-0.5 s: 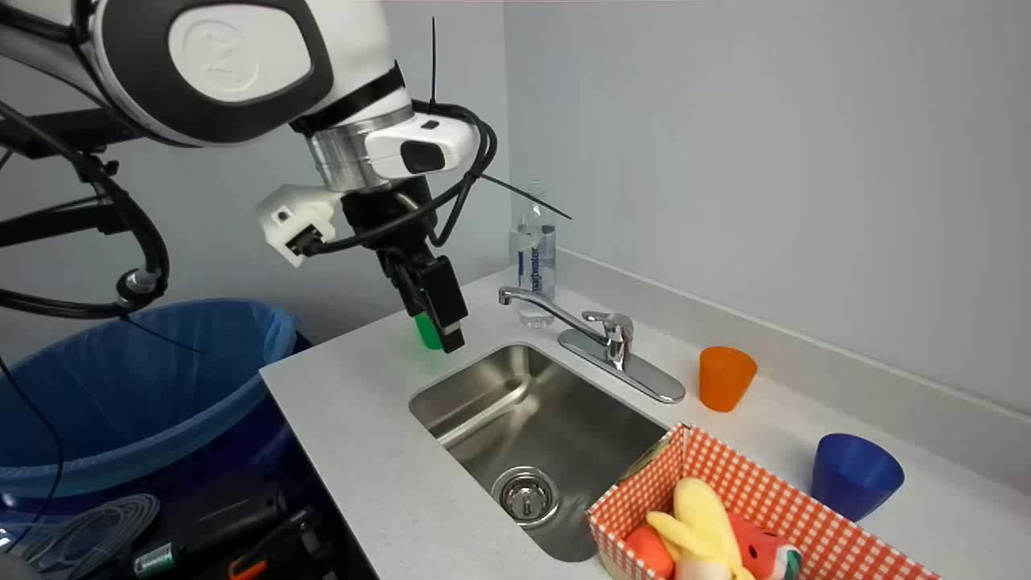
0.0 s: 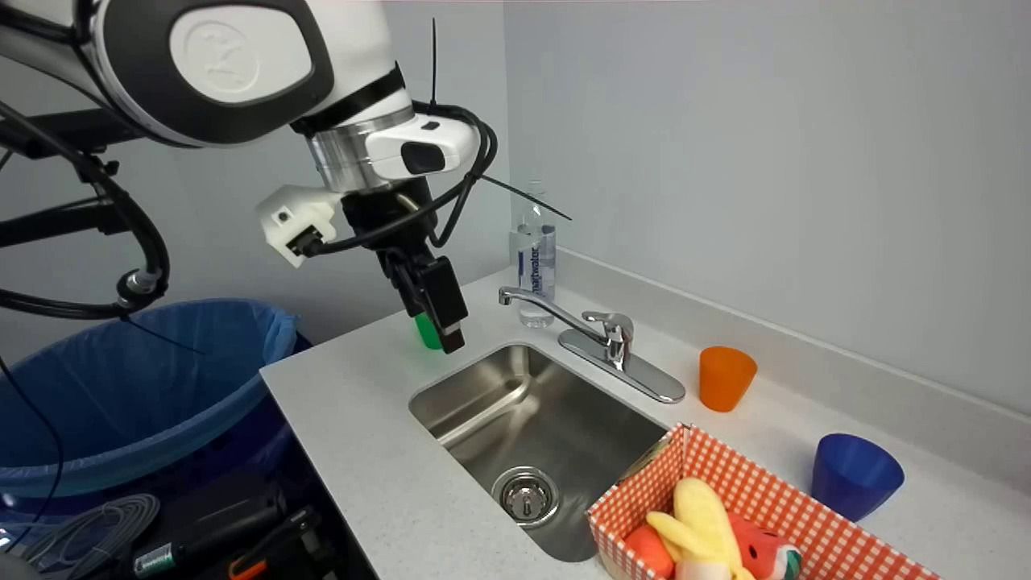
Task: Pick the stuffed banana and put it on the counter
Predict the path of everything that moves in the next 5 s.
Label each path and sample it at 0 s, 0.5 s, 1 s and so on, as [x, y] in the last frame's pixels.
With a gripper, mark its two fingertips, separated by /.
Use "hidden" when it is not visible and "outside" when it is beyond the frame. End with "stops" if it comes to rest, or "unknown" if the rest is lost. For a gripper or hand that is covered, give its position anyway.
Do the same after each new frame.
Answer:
gripper: [454, 346]/[420, 315] [454, 347]/[420, 315] [461, 357]/[428, 322] [519, 390]/[484, 345] [625, 444]/[583, 381] [643, 457]/[599, 391] [640, 460]/[600, 395] [691, 477]/[656, 409] [732, 547]/[705, 471] [718, 576]/[718, 503] [720, 547]/[719, 510]

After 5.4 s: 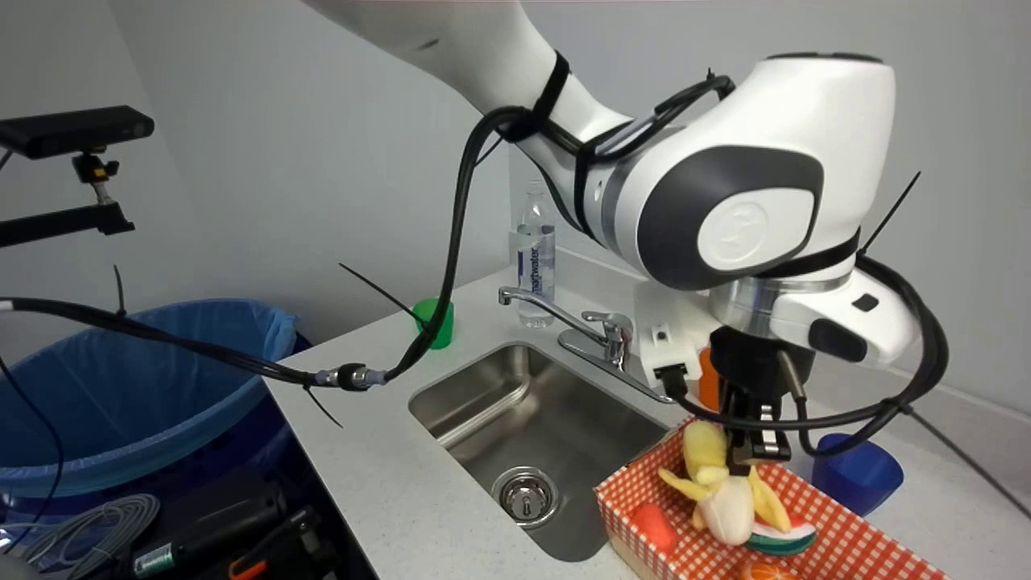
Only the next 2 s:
stuffed yellow banana: [720, 485] [763, 425] [799, 398] [797, 404] [793, 424]
gripper: [737, 475]/[735, 468] [777, 412]/[775, 408] [814, 385]/[812, 381] [810, 394]/[808, 390] [805, 416]/[803, 412]

